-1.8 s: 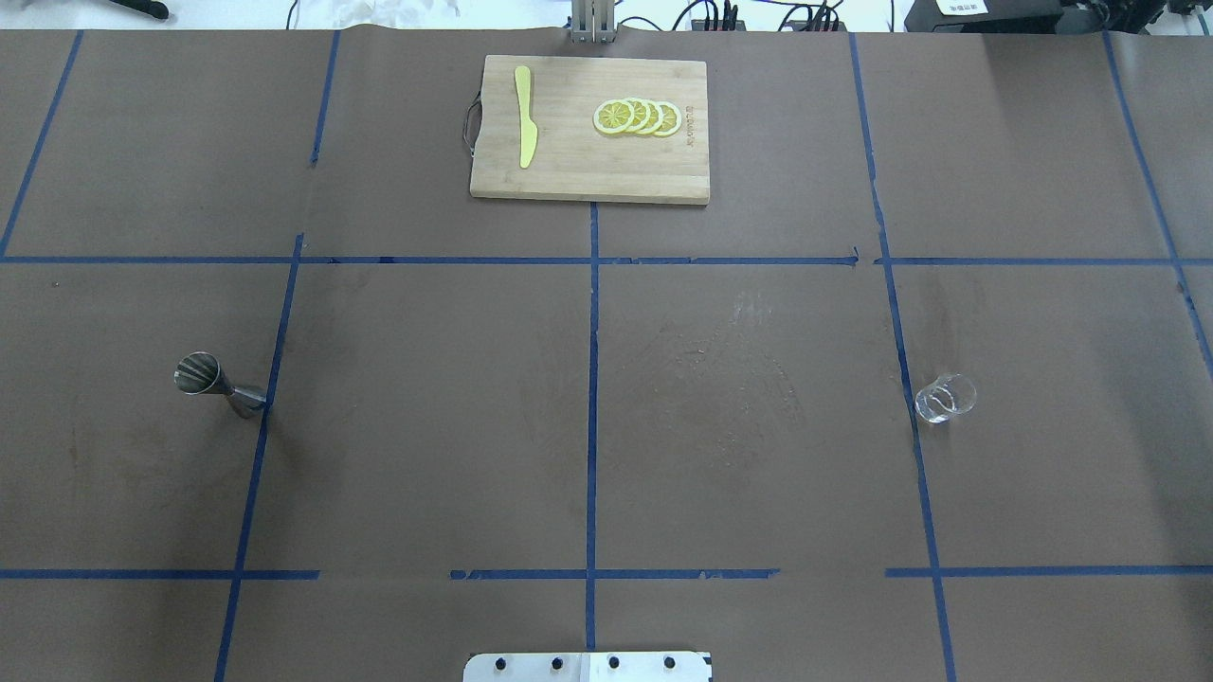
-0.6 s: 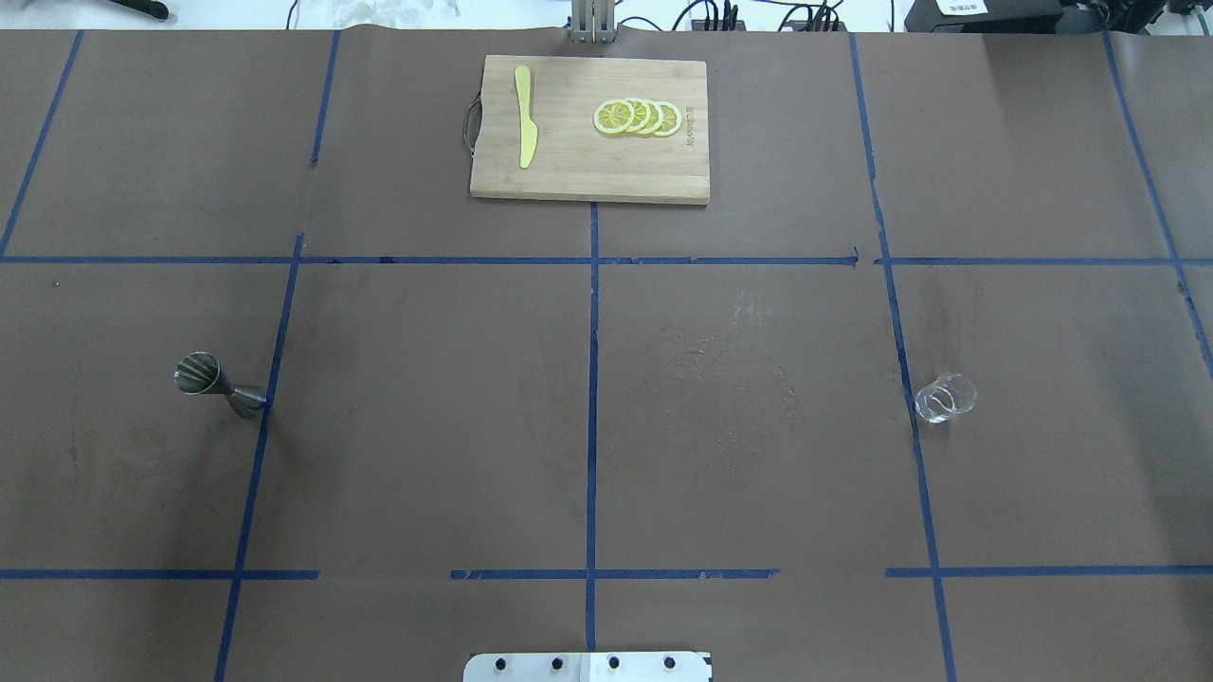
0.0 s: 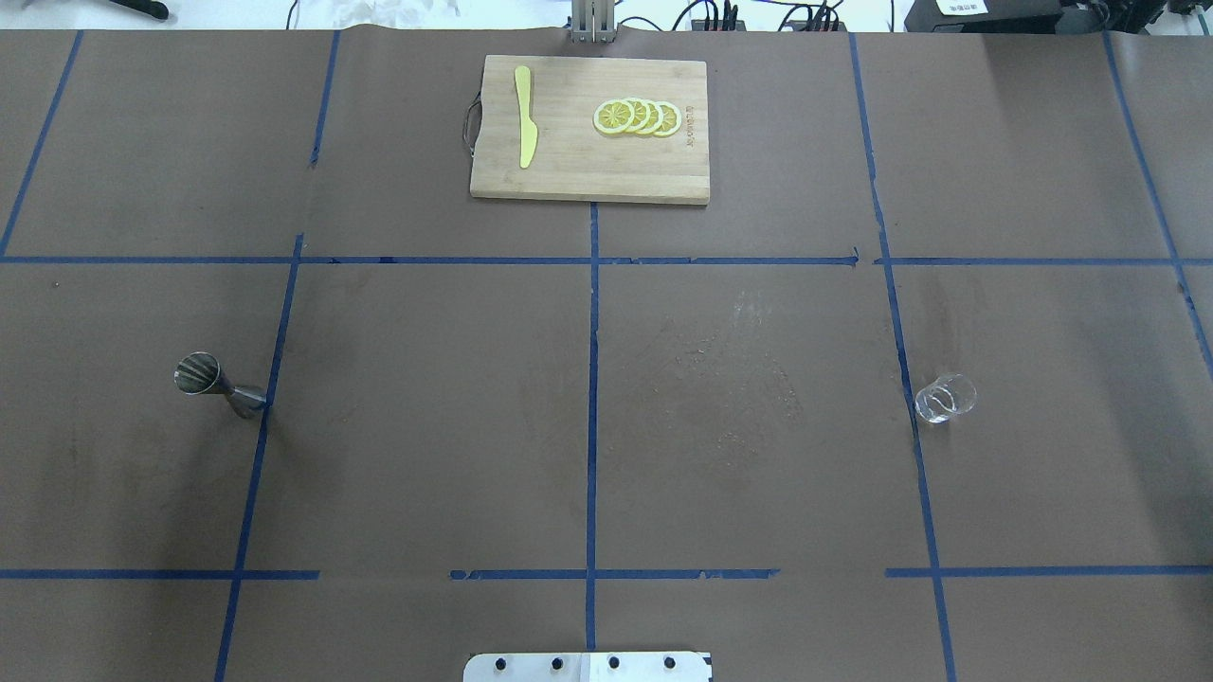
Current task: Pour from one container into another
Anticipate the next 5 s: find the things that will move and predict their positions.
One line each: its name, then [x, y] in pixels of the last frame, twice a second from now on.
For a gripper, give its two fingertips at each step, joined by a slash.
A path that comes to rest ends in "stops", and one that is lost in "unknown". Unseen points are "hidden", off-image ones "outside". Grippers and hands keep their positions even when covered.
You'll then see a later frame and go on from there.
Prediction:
robot's left gripper: outside outside outside outside outside/[5, 219] [22, 217]/[79, 250] [71, 258]/[138, 286] [89, 317]/[165, 338] [127, 351]/[200, 370] [153, 361]/[224, 380] [169, 369]/[239, 388]

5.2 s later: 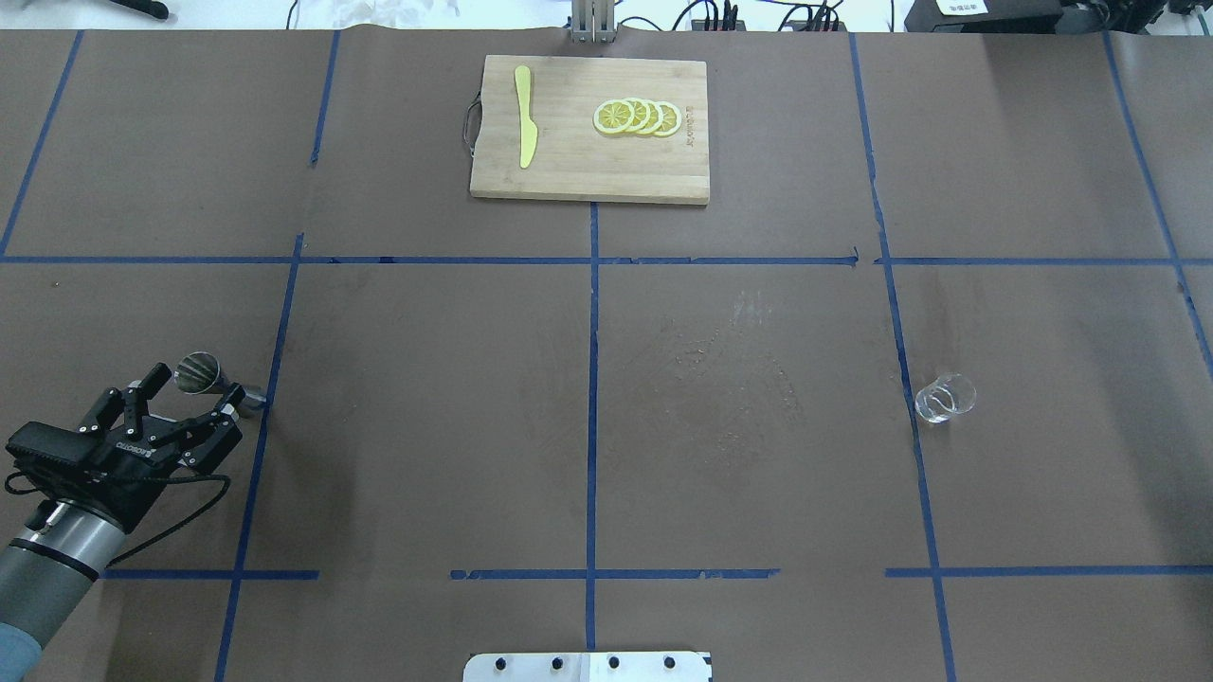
steel jigger: [222, 386] [222, 386] [222, 386] [222, 386] [222, 386] [222, 386] [222, 386] [222, 386] [217, 381] [207, 369] [196, 353]
robot's left gripper: [172, 371]/[241, 390] [178, 376]/[247, 395] [202, 384]/[268, 405] [216, 389]/[279, 410] [208, 388]/[271, 408] [203, 384]/[263, 403] [208, 378]/[256, 393] [211, 376]/[251, 388] [225, 377]/[240, 382] [219, 369]/[234, 374] [206, 341]/[221, 349]

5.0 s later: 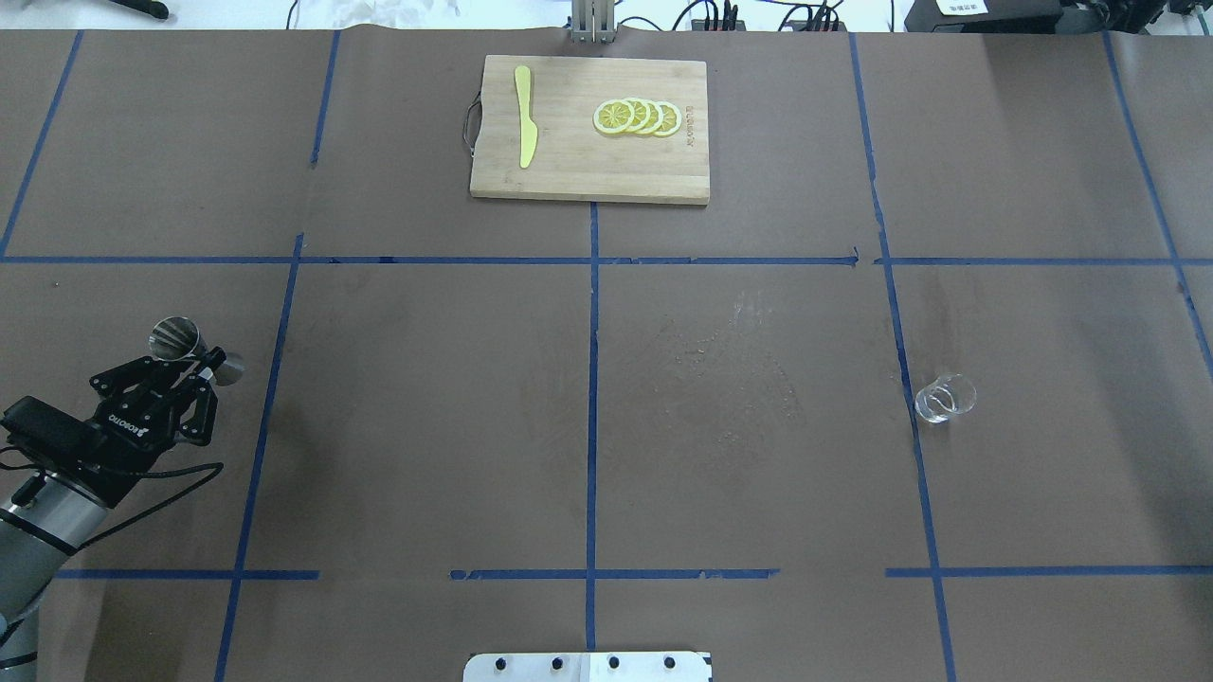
steel jigger: [195, 352] [210, 322] [268, 304] [374, 284] [437, 299] [501, 315] [556, 328] stops
robot's left gripper: [206, 340]/[221, 348] [226, 312]/[238, 326] [298, 311]/[302, 329] [396, 273]/[395, 291] [462, 267]/[462, 285] [533, 315]/[535, 332] [568, 330]/[569, 347] stops
robot's right gripper: outside outside outside outside outside outside outside outside outside [1072, 260]/[1146, 276] [971, 312]/[1047, 324]

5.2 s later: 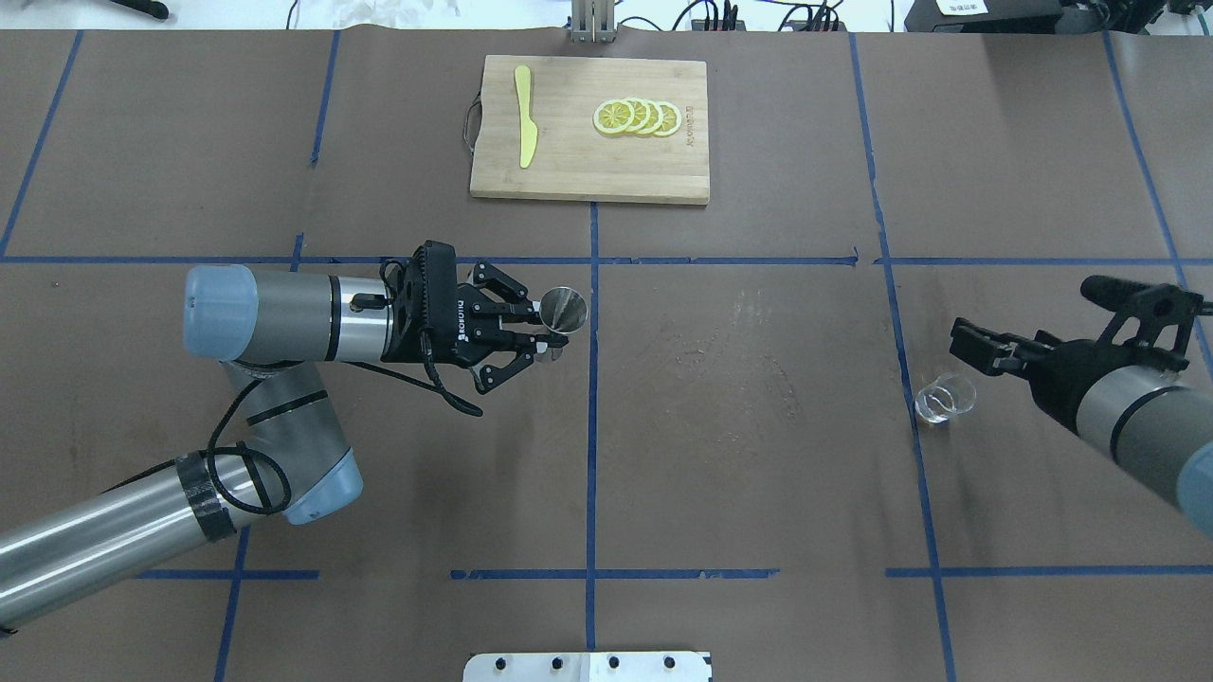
small clear glass cup: [946, 398] [946, 398] [946, 398] [946, 398] [946, 398] [946, 398] [946, 398] [946, 398] [937, 386] [925, 371] [902, 347]
robot's right gripper: [953, 326]/[1028, 338] [936, 352]/[1012, 359] [928, 365]/[1004, 370] [922, 372]/[996, 376] [913, 377]/[986, 381] [901, 380]/[974, 384] [907, 381]/[972, 383] [918, 376]/[956, 378] [914, 375]/[952, 377] [905, 355]/[946, 352] [875, 327]/[916, 323]

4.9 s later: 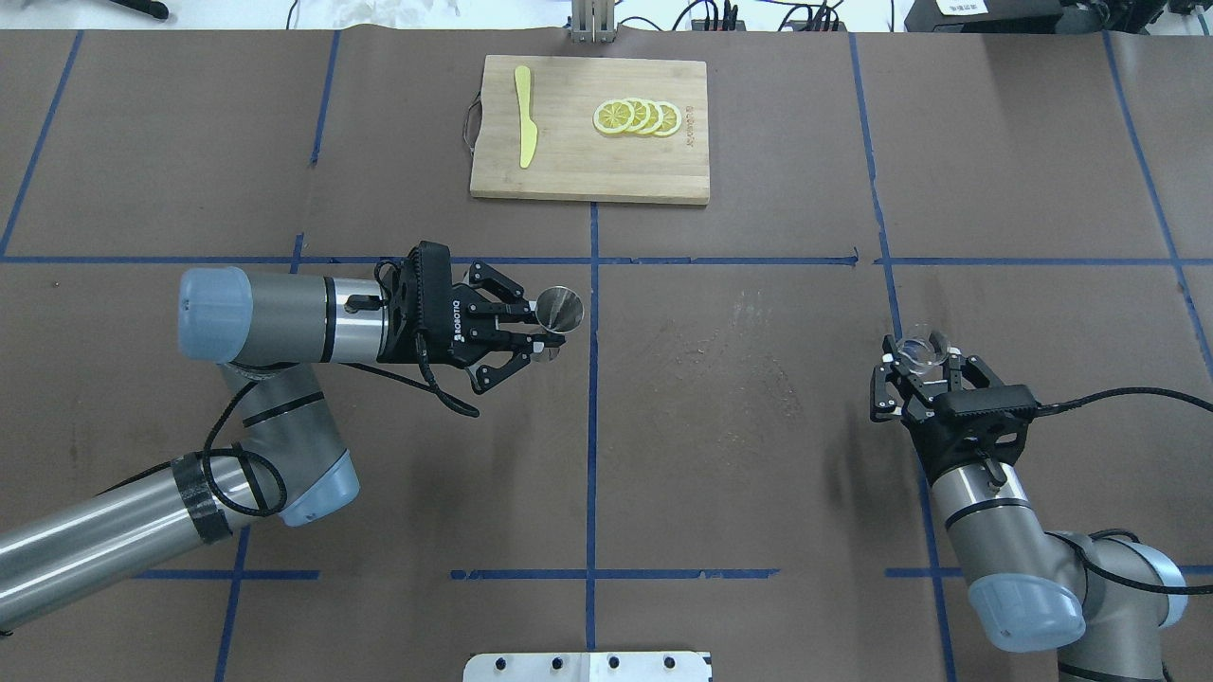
steel jigger: [555, 320] [557, 319] [558, 317] [558, 312] [562, 290] stops
small clear glass cup: [915, 360] [861, 308] [807, 255] [759, 211] [749, 223] [723, 232] [694, 240] [665, 248] [649, 242] [632, 236] [623, 232]
robot's left gripper: [563, 323]/[565, 340] [563, 323]/[565, 340] [564, 323]/[566, 340] [564, 316]/[567, 334] [564, 294]/[566, 311] stops
robot's right gripper: [889, 332]/[931, 328] [824, 299]/[865, 294] [777, 246]/[819, 238] [736, 198]/[779, 189] [726, 207]/[769, 197] [701, 230]/[743, 219] [674, 248]/[718, 234] [648, 238]/[692, 219] [628, 231]/[670, 208] [616, 227]/[656, 202] [608, 221]/[645, 194]

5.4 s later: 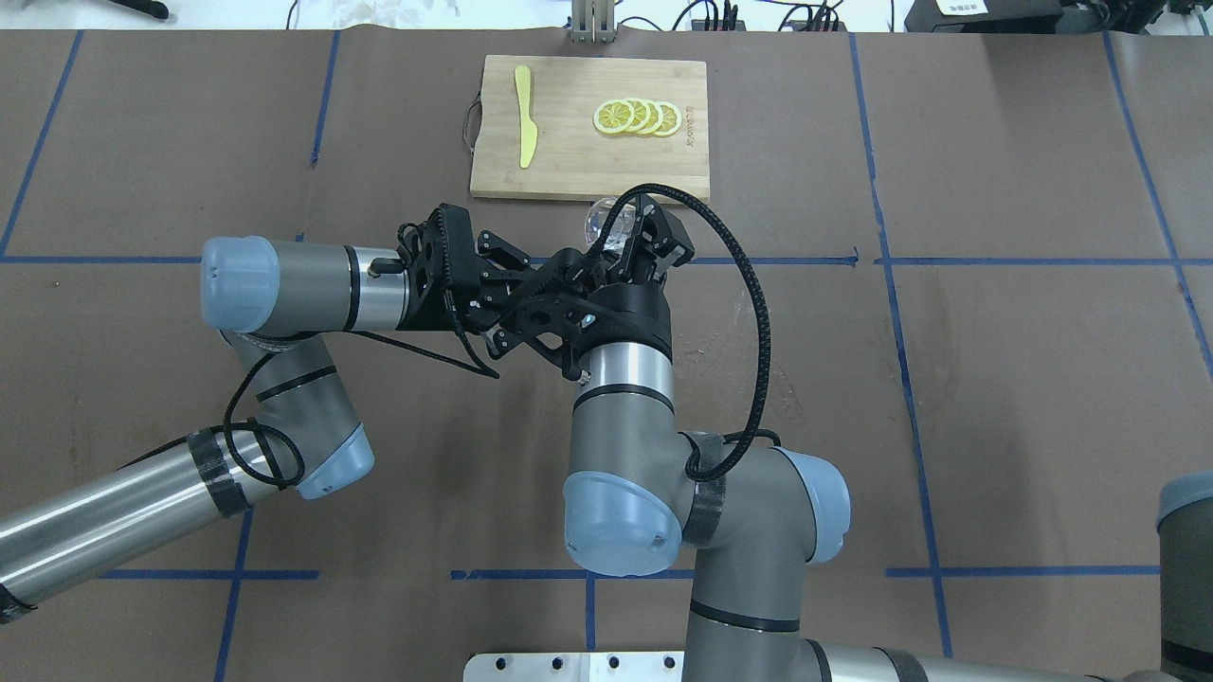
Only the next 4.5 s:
robot's right gripper: [608, 212]/[641, 184] [609, 205]/[635, 173] [610, 206]/[632, 173] [606, 217]/[624, 184] [605, 218]/[621, 185] [604, 218]/[620, 184] [605, 217]/[619, 184] [606, 216]/[618, 182] [605, 215]/[617, 181] [594, 206]/[610, 172]

